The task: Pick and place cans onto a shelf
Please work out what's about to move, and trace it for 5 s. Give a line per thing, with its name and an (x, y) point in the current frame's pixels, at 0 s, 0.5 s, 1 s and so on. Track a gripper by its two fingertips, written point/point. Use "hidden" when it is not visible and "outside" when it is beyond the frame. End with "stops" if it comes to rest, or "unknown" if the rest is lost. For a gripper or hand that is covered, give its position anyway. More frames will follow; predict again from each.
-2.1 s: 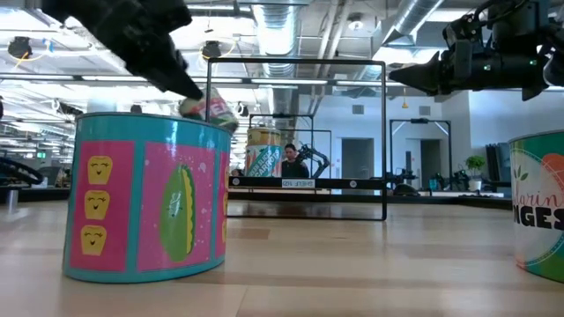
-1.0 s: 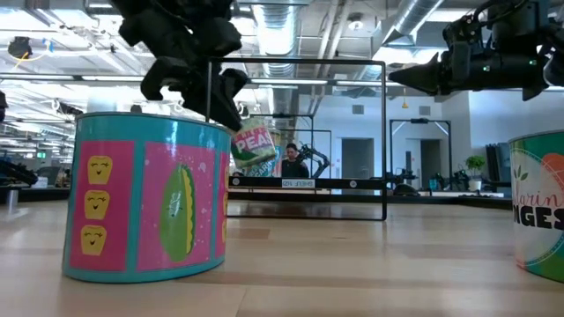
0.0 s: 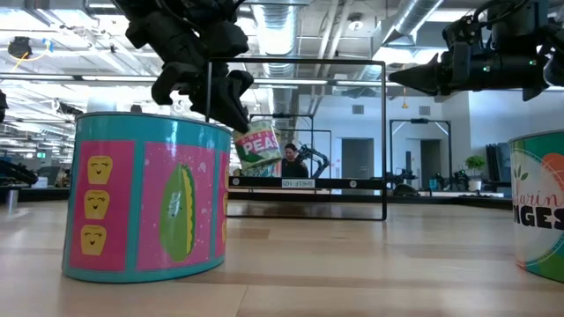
green peas can: (256, 144) (257, 147) (255, 151) (252, 157) (252, 158) (252, 158) (255, 158) stops
robot's left gripper: (247, 130)/(246, 130) (248, 130)/(246, 130) (251, 126)/(248, 127) (244, 104)/(240, 104) (225, 122)/(225, 122) (235, 145)/(235, 145) (242, 145)/(242, 145) (245, 130)/(245, 130) (214, 105)/(214, 105) (206, 107)/(206, 107) (206, 102)/(206, 102)
robot's right gripper: (390, 75)/(390, 75) (390, 75)/(390, 75) (390, 75)/(390, 75) (390, 75)/(390, 75) (390, 75)/(390, 75) (390, 75)/(390, 75) (390, 75)/(390, 75) (390, 75)/(390, 75) (383, 73)/(383, 74) (416, 48)/(416, 48) (467, 27)/(451, 44)

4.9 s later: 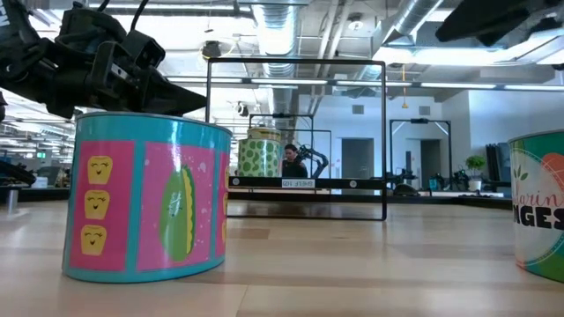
mandarin oranges can: (546, 206) (546, 206) (544, 205) (533, 117) (416, 86) (334, 121) (310, 152) (309, 153) (309, 154) stops
robot's right gripper: (450, 28)/(442, 38) outside outside outside (423, 56)/(422, 56) (334, 118)/(334, 118) (323, 141)/(323, 141) (323, 137)/(320, 137) (325, 137)/(319, 137) (322, 124)/(316, 123) (348, 82)/(348, 82)

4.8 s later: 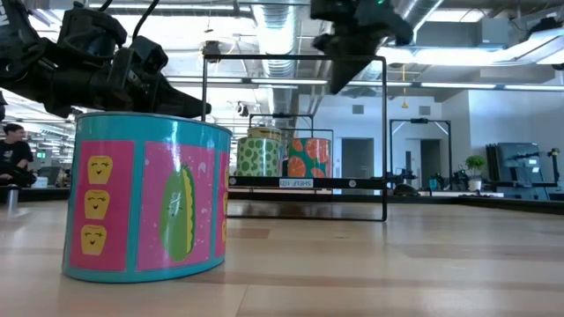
yellow peaches can: hidden hidden hidden hidden hidden hidden (477, 135) (412, 163) (370, 179) (368, 180) (359, 170)
robot's left gripper: (210, 109)/(210, 109) (209, 110)/(209, 110) (209, 118)/(209, 118) stops
robot's right gripper: (335, 94)/(334, 94) (375, 78)/(375, 78) (455, 76)/(454, 77) outside outside outside (479, 97)/(479, 97) (391, 138)/(391, 138) (378, 162)/(377, 161) (381, 151)/(376, 147) (375, 165)/(373, 164)

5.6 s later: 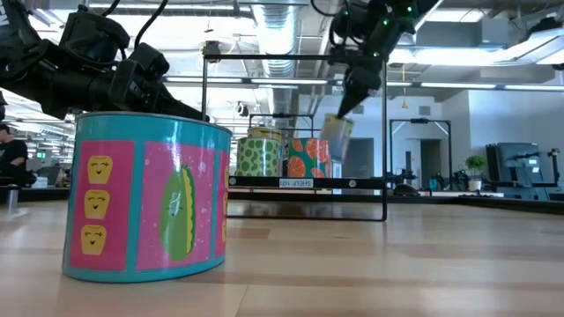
yellow peaches can: (335, 138) (319, 148) (312, 154) (311, 157) hidden hidden hidden hidden hidden hidden hidden
robot's left gripper: (209, 121)/(209, 121) (209, 121)/(209, 121) (208, 122)/(208, 122) (208, 122)/(208, 122) (207, 124)/(207, 124) (206, 125)/(206, 125) (204, 125)/(204, 125) (188, 99)/(188, 99) (114, 21)/(114, 21) outside outside
robot's right gripper: (339, 118)/(339, 118) (316, 127)/(316, 127) (316, 134)/(316, 134) (313, 136)/(312, 135) (312, 113)/(312, 113) (331, 144)/(331, 144) (328, 145)/(328, 145) (359, 134)/(359, 134) (376, 107)/(376, 107) stops

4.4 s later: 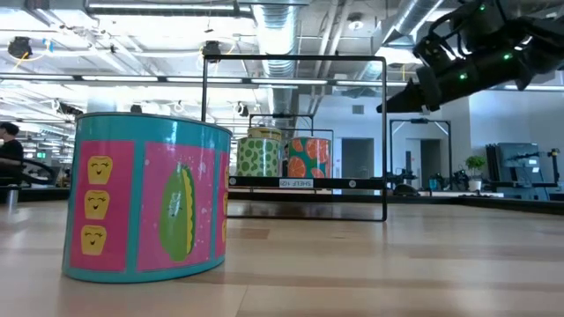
tall red and yellow can: hidden hidden hidden hidden (189, 66) (323, 96) (337, 134) (316, 164) stops
robot's left gripper: outside outside outside outside outside (305, 30)/(305, 30) (323, 64)/(323, 64) (332, 79)/(332, 77) outside outside outside
robot's right gripper: (377, 108)/(377, 108) (378, 107)/(378, 107) (377, 107)/(378, 107) (377, 107)/(378, 107) (377, 106)/(377, 106) (377, 106)/(377, 106) (377, 102)/(377, 102) (379, 100)/(379, 100) (388, 88)/(388, 88) (405, 7)/(405, 8) outside

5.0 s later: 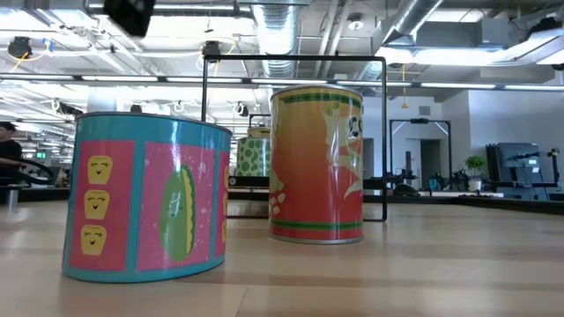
tall red and yellow can: (316, 164) (316, 164) (311, 165) (318, 166) (517, 129) (380, 117) (354, 130) (329, 143) (308, 153) stops
robot's left gripper: outside (144, 46)/(144, 46) (139, 70)/(139, 70) (140, 72)/(140, 72) (145, 78)/(145, 78) (170, 91)/(170, 91) (186, 92)/(186, 92) (187, 89)/(187, 89) (187, 90)/(187, 90) (186, 85)/(186, 85) (185, 81)/(185, 81)
robot's right gripper: outside (378, 50)/(351, 57) (365, 109)/(344, 108) (349, 112)/(347, 112) (528, 45)/(528, 45) (389, 81)/(389, 81) (323, 111)/(323, 111) (306, 124)/(306, 124) (308, 128)/(307, 127) (306, 114)/(305, 114) (326, 56)/(326, 56)

